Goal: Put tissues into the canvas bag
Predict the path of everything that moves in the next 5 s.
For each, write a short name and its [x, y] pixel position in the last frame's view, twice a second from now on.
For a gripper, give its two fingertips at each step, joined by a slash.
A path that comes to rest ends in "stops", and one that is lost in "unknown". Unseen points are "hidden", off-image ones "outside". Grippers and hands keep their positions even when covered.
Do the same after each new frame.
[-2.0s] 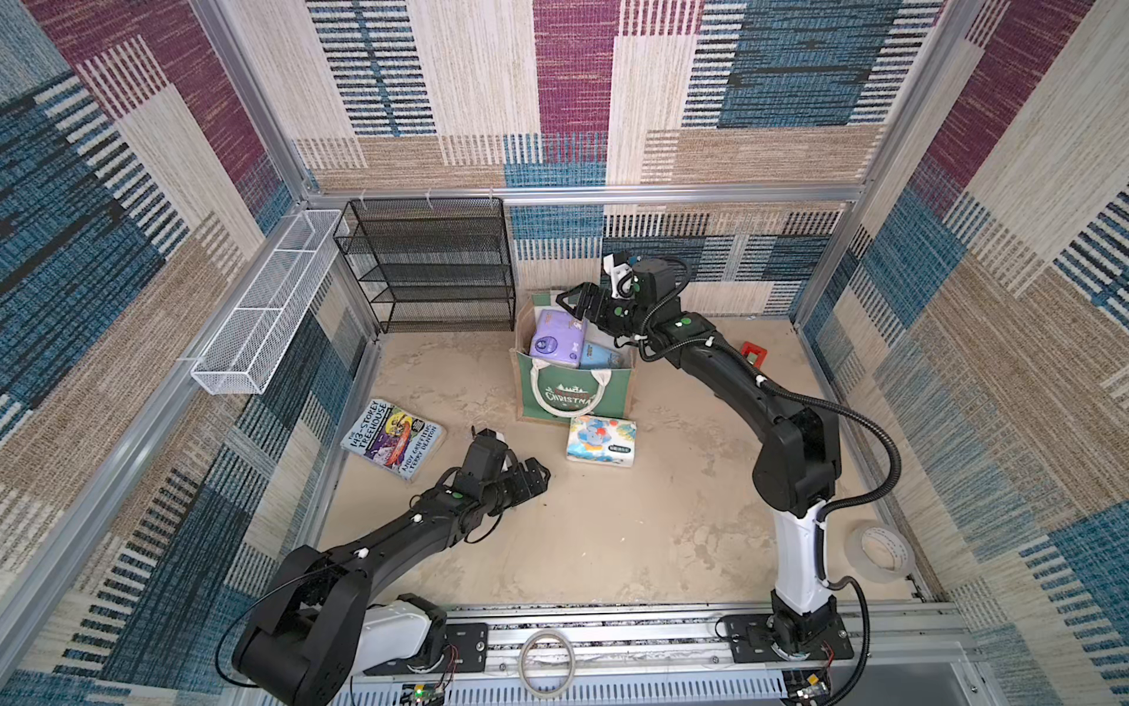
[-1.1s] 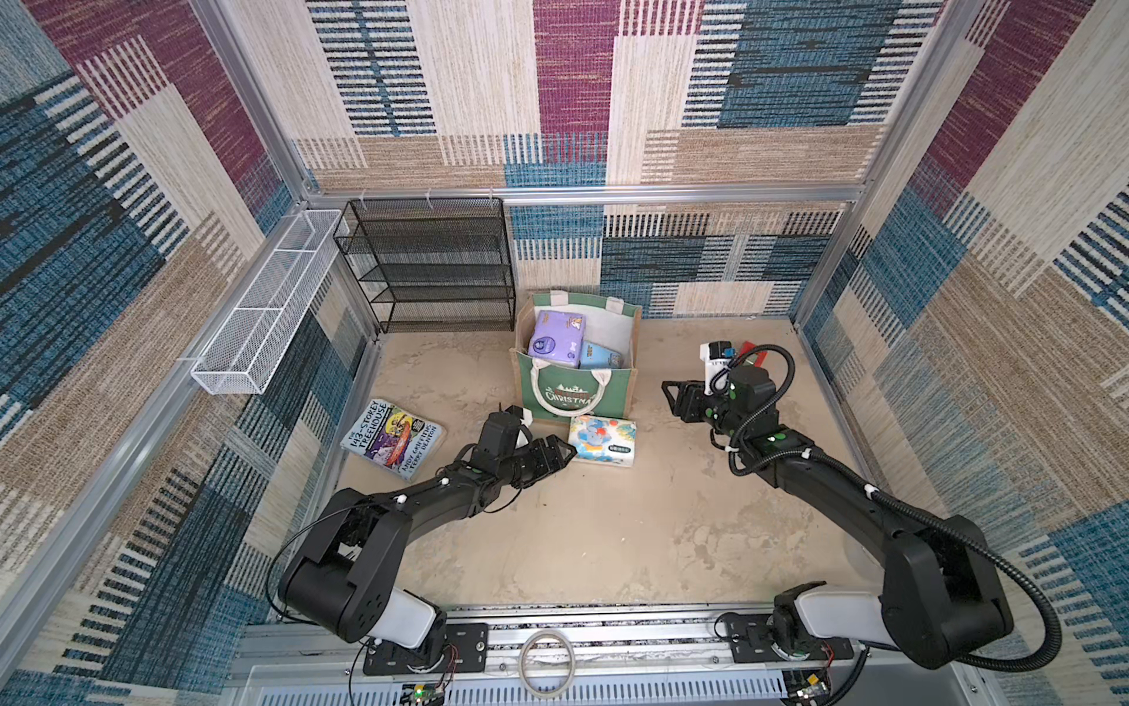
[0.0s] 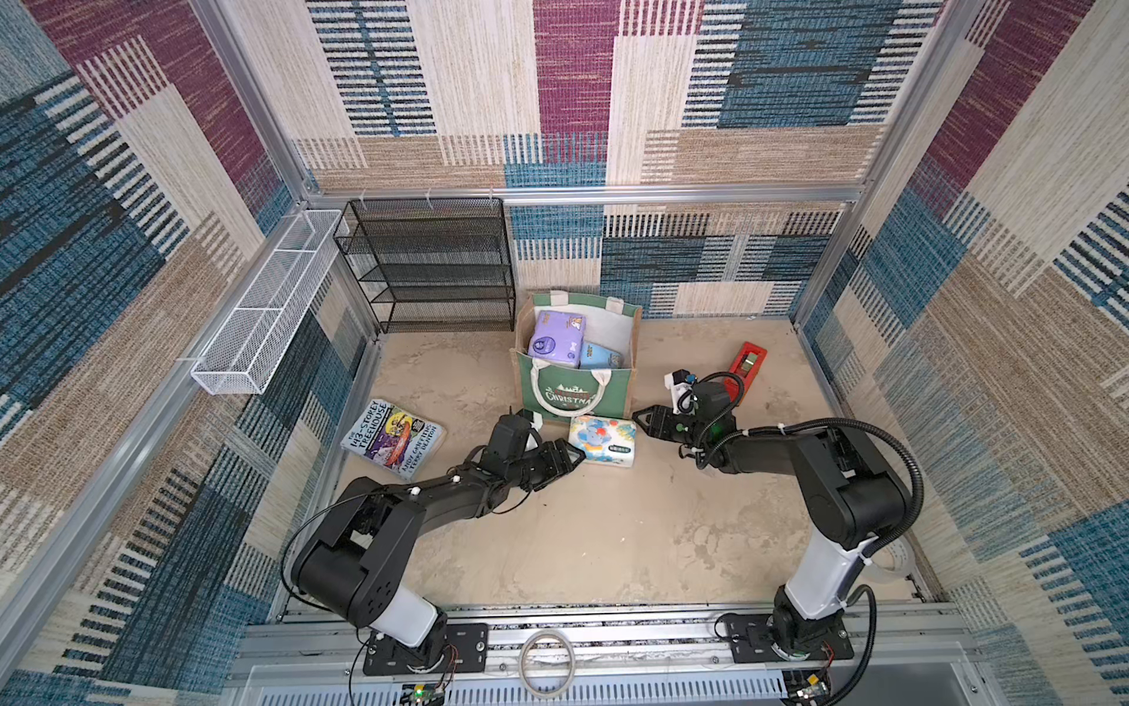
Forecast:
colorful tissue pack: [602, 441] [599, 446] [587, 454] [584, 457] [584, 457] [584, 457] [587, 456] [589, 457] [589, 460] [594, 466] [600, 454]
robot's left gripper: [562, 468]/[584, 455] [564, 467]/[586, 454] [562, 468]/[584, 456] [550, 469]/[573, 455] [558, 478]/[579, 462] [566, 475]/[584, 460] [580, 470]/[594, 454] [580, 470]/[590, 458] [579, 468]/[586, 460] [584, 475]/[592, 466] [591, 469]/[600, 461]
robot's right gripper: [634, 415]/[647, 418] [629, 428]/[641, 430] [616, 460]/[627, 461] [611, 457]/[626, 458] [606, 456]/[619, 458] [603, 461]/[615, 464] [605, 464]/[615, 467] [603, 466]/[613, 469] [607, 465]/[619, 468] [628, 442]/[641, 444] [656, 417]/[670, 421]

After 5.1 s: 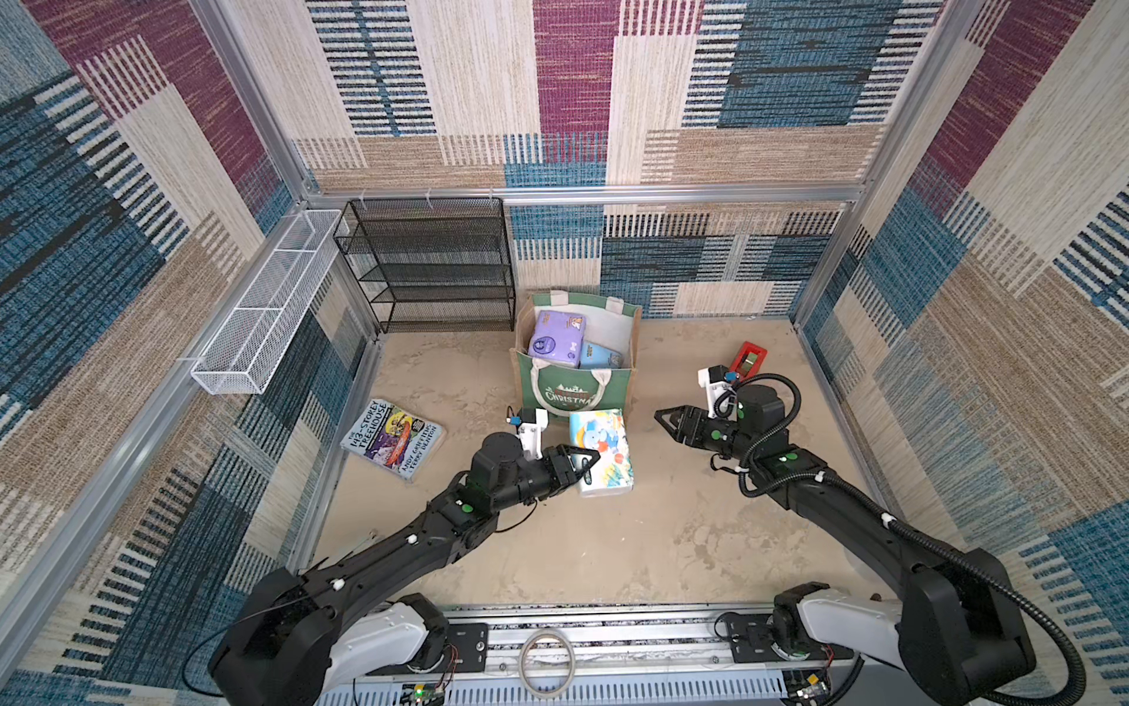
colorful tissue pack: [602, 452] [593, 388] [602, 321] [600, 319] [598, 316] [604, 327] [607, 342] stops
robot's left gripper: [588, 462]/[598, 454] [576, 399]/[589, 392] [585, 330]/[598, 323] [583, 329]/[597, 323] [584, 323]/[599, 318] [586, 339]/[599, 334] [602, 347]/[618, 342] [583, 337]/[617, 330] [546, 340]/[590, 342] [449, 415]/[501, 419] [409, 459]/[460, 453]
robot's right gripper: [656, 414]/[670, 418] [655, 400]/[668, 403] [656, 402]/[670, 404] [658, 404]/[672, 406] [661, 408]/[675, 411] [660, 409]/[674, 413] [661, 412]/[675, 416] [665, 410]/[681, 415] [691, 410]/[731, 413] [721, 415]/[768, 415] [724, 417]/[769, 417]

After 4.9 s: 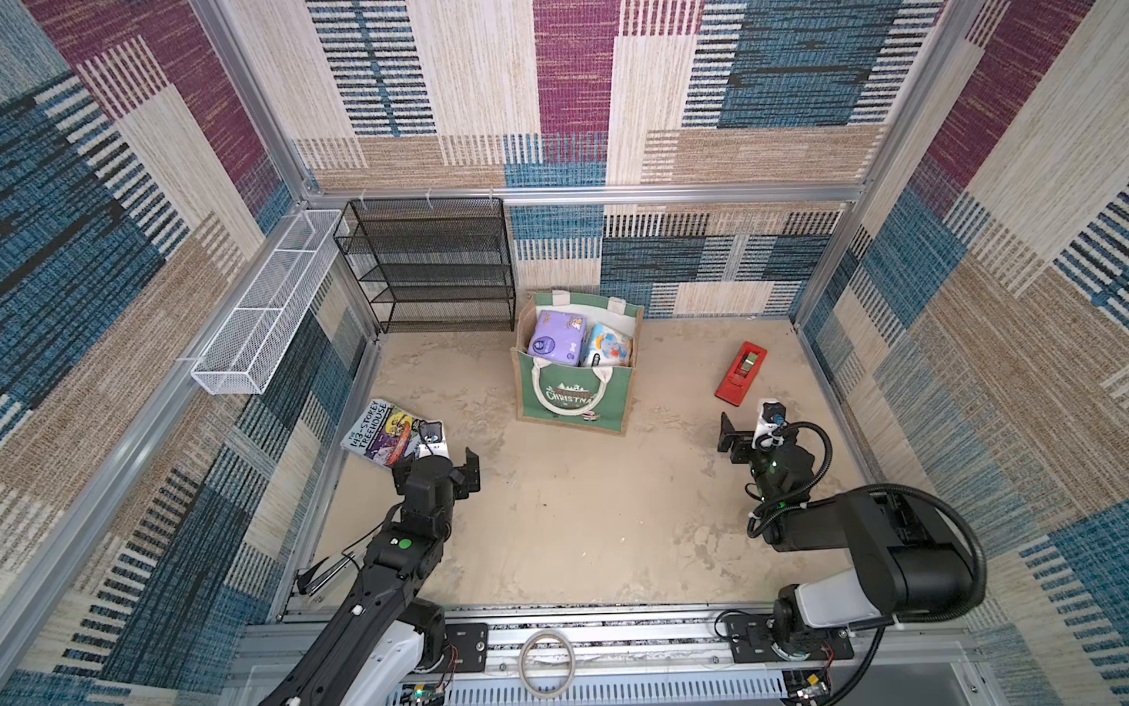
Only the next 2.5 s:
robot's left gripper: [414, 455]/[465, 451] [410, 449]/[456, 442] [420, 435]/[465, 431] [424, 422]/[468, 420] stops

